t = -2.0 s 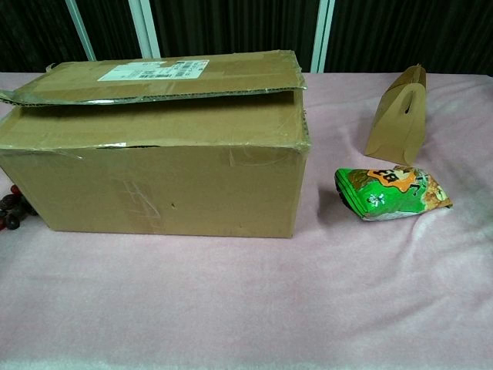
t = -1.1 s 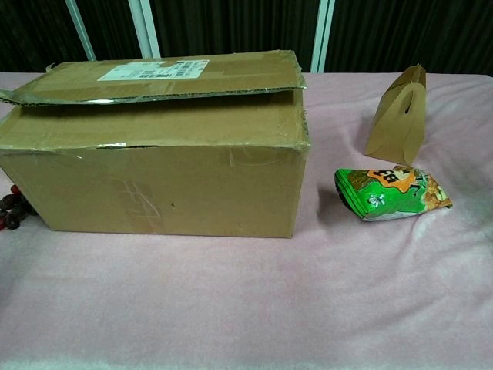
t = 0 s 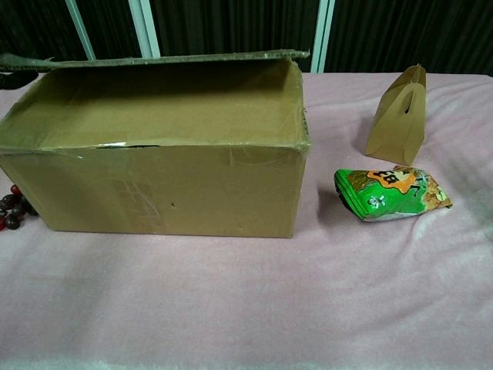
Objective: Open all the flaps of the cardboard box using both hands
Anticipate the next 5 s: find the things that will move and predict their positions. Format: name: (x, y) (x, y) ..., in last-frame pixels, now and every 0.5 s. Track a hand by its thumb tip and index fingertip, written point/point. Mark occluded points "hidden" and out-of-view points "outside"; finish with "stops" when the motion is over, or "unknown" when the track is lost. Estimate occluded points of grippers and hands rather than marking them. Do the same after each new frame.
right robot hand: outside outside outside outside outside outside (279, 34)/(253, 14) (265, 47)/(248, 36) (262, 55)/(252, 51) (256, 51)/(241, 48) (246, 37)/(239, 32)

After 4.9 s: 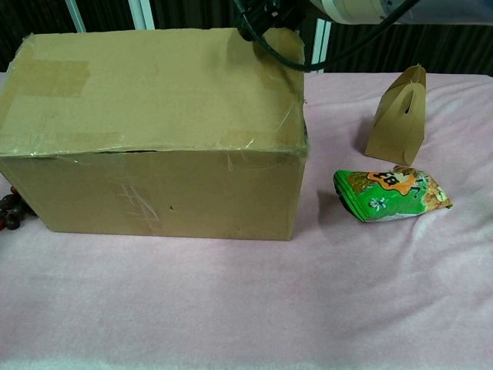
large cardboard box: (153, 147) (141, 152) (139, 158) (139, 160) (139, 160) (139, 160) (139, 160) (139, 160) (138, 161) (134, 161) (132, 162)
left robot hand: outside outside outside outside outside outside outside (75, 26)/(102, 25) (138, 61)/(172, 96) (136, 76)/(159, 112) (100, 51)/(138, 69)
right robot hand: (246, 37)/(239, 32) outside outside outside (228, 54)/(149, 18) outside outside outside outside outside outside

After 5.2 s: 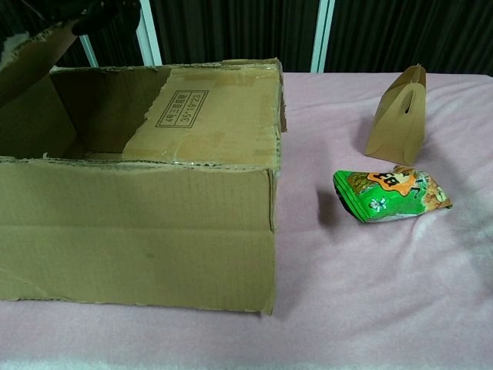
right robot hand: outside outside outside outside outside (416, 23)/(408, 0) outside (155, 83)/(132, 105) (148, 107)/(132, 127) (148, 95)/(131, 111) (158, 52)/(132, 66)

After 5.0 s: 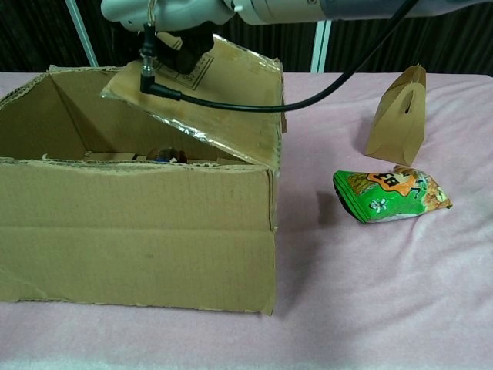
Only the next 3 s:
right robot hand: (158, 52)/(132, 66) (189, 9)/(160, 12) outside outside outside outside outside

